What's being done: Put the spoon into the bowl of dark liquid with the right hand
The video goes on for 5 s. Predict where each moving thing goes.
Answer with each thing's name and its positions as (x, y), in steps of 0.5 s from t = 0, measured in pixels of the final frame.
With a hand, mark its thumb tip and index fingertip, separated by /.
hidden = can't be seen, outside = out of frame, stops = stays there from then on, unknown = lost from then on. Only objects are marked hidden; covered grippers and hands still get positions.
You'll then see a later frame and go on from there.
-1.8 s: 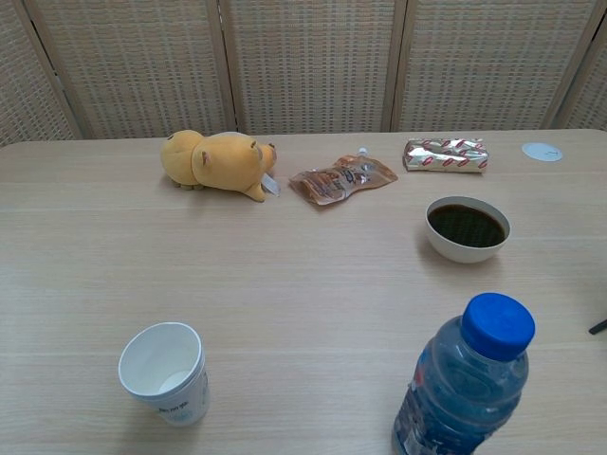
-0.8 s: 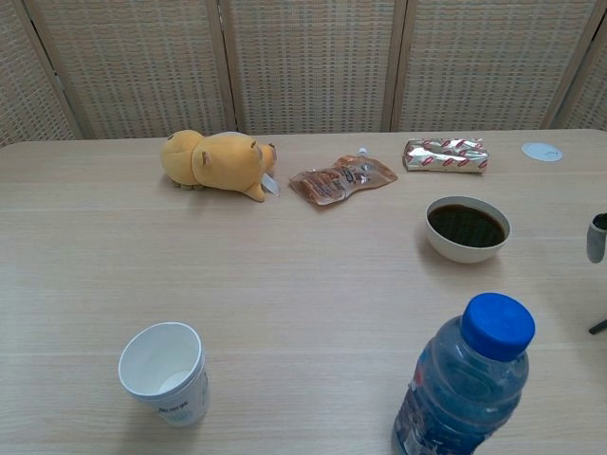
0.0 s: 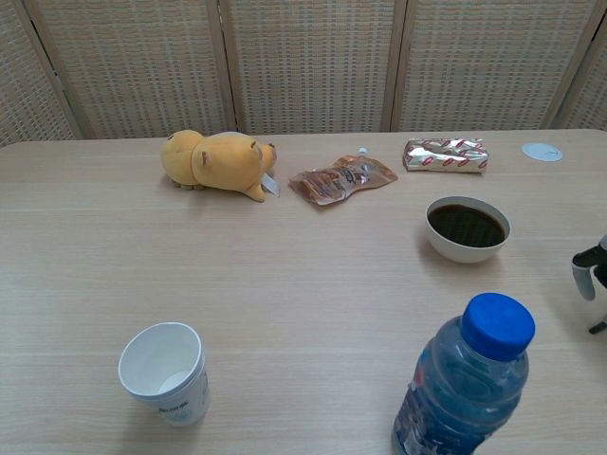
black spoon: (603, 325) (603, 325) (603, 325) (602, 319) (601, 315) (600, 312) (598, 305) (597, 299) (586, 272) (552, 236) (491, 204)
right robot hand: (604, 320)/(590, 300) (605, 327)/(590, 311) (601, 331)/(591, 318) (593, 328)/(583, 315) (587, 324)/(579, 310) (584, 320)/(579, 313) (582, 317)/(577, 313) (579, 313)/(574, 308) (563, 277)/(559, 273) (526, 230)/(521, 226) (465, 189)/(461, 185)

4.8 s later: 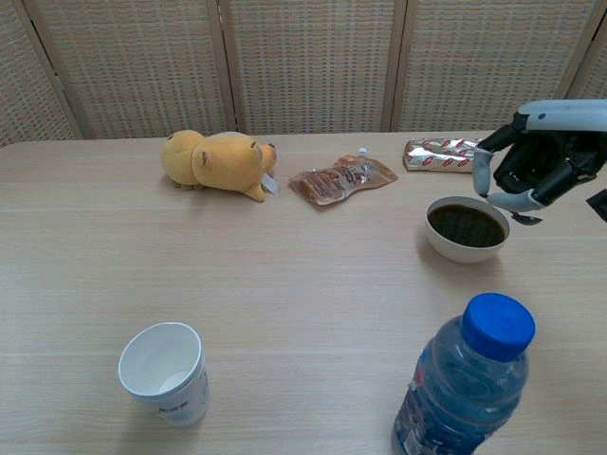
black spoon: (514, 211) (457, 192) (434, 209) (459, 228) (450, 219) (442, 228) (454, 224) (438, 222) (456, 231) (437, 225) (450, 234)
right robot hand: (487, 198)/(483, 194) (432, 175)/(428, 172) (408, 195)/(405, 191) (432, 218)/(429, 214) (424, 205)/(422, 202) (414, 219)/(411, 216) (428, 213)/(425, 210) (411, 213)/(407, 210) (429, 223)/(426, 220) (410, 215)/(406, 212) (419, 237)/(414, 218)

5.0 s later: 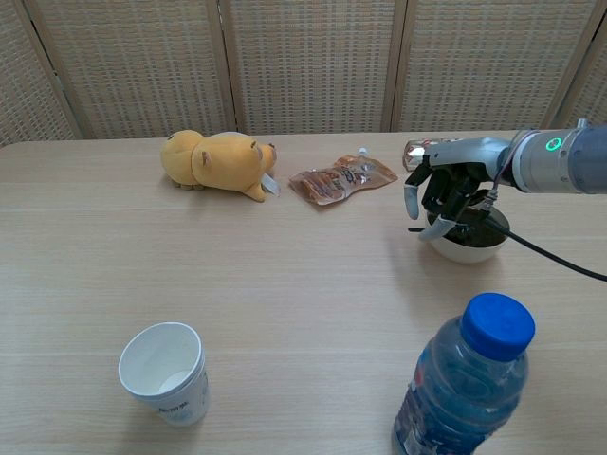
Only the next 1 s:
right robot hand: (419, 237)/(414, 218) (427, 227)/(404, 192) (479, 172)/(460, 124)

